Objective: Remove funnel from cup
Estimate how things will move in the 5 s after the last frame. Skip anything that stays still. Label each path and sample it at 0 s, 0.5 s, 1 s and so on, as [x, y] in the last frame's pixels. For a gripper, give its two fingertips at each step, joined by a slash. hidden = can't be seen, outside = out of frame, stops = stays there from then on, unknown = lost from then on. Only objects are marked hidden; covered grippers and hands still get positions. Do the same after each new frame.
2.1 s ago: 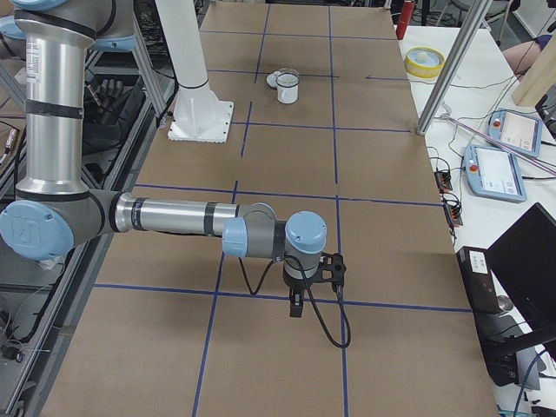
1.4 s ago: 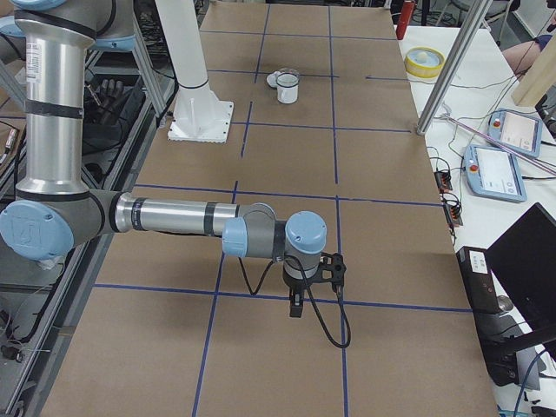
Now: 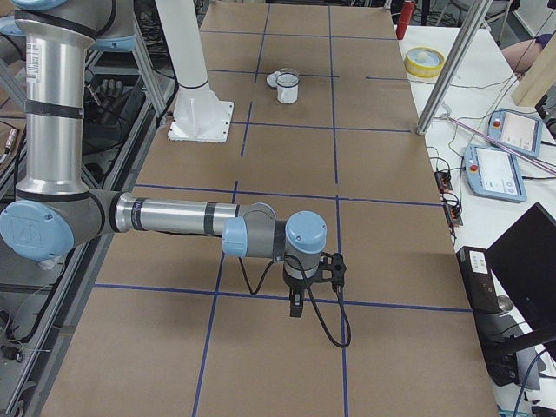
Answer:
clear glass funnel: [288, 77] [288, 77] [288, 77] [288, 77] [288, 77] [288, 77] [288, 77] [288, 77] [288, 77] [295, 67] [303, 53]
robot's left gripper: outside [318, 9]/[324, 14] [313, 35]/[323, 42] [300, 54]/[311, 62] [295, 66]/[306, 75] [291, 77]/[301, 86] [292, 81]/[298, 87] [293, 83]/[296, 86] [293, 84]/[294, 85] [294, 80]/[295, 80] [310, 58]/[311, 58]

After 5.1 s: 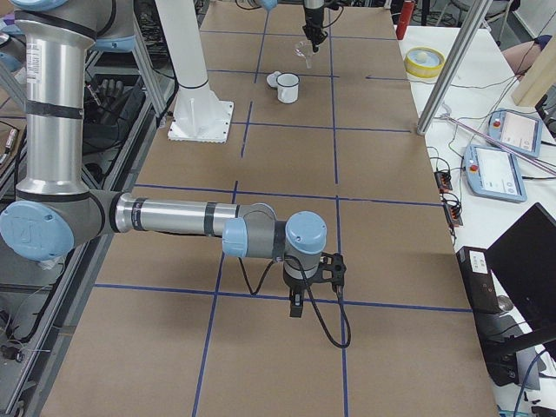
clear glass funnel: [305, 51] [331, 59] [357, 67] [355, 74] [354, 80] [353, 85] stops
robot's left gripper: [314, 55]/[315, 55] [342, 52]/[343, 52] [364, 62]/[365, 61] [361, 69]/[362, 68] [360, 73]/[361, 73] [356, 80]/[357, 79] [354, 82]/[355, 81] [350, 84]/[357, 79] [342, 80]/[353, 74] [322, 68]/[333, 66] [299, 62]/[309, 67]

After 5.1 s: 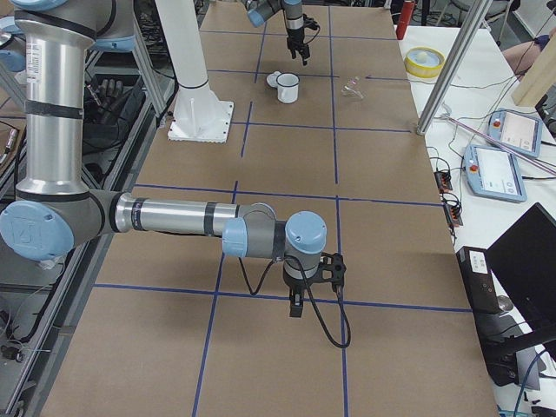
white lid with knob: [277, 80] [277, 80] [277, 80] [277, 80] [277, 80] [277, 80] [282, 75] [289, 66] [292, 66] [293, 70] [293, 73]
robot's left gripper: [294, 62]/[304, 68] [270, 65]/[278, 73] [269, 71]/[277, 79] [271, 74]/[277, 81] [272, 75]/[277, 81] [273, 77]/[277, 80] [281, 67]/[285, 70] [286, 59]/[290, 62] [289, 64]/[293, 68] [290, 68]/[294, 71] [289, 69]/[293, 73]

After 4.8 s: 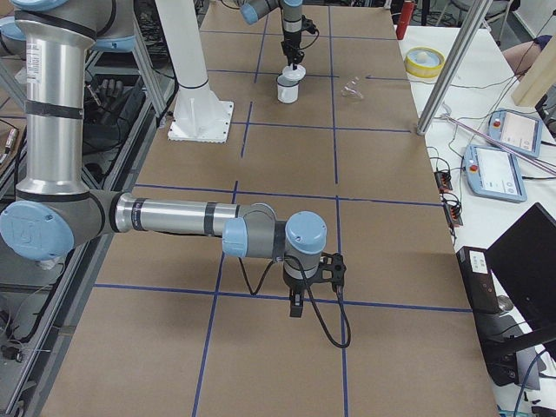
robot's left gripper: [289, 69]/[294, 72] [287, 70]/[291, 74] [285, 72]/[289, 75] [283, 73]/[287, 77] [284, 74]/[288, 78] [284, 75]/[288, 78] [282, 71]/[290, 79] [296, 57]/[303, 67] [320, 20]/[322, 29] outside/[323, 2] outside

